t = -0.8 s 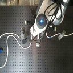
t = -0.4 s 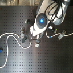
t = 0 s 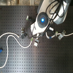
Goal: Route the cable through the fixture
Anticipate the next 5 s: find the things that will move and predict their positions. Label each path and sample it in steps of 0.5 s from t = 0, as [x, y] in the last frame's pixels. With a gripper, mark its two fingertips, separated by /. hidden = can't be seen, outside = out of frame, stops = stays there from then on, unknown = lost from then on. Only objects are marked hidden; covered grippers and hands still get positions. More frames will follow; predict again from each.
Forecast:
white cable: [32, 39] [33, 39] [33, 38] [33, 38] [33, 38] [33, 38] [33, 38] stops
robot's right gripper: [41, 28]/[42, 28] [43, 28]/[44, 28] [43, 28]/[43, 28] [42, 28]/[43, 28] [42, 29]/[43, 29] [42, 28]/[43, 28] [42, 28]/[43, 28] [42, 27]/[43, 27] [42, 28]/[43, 28] [43, 28]/[43, 28] [43, 28]/[43, 28]

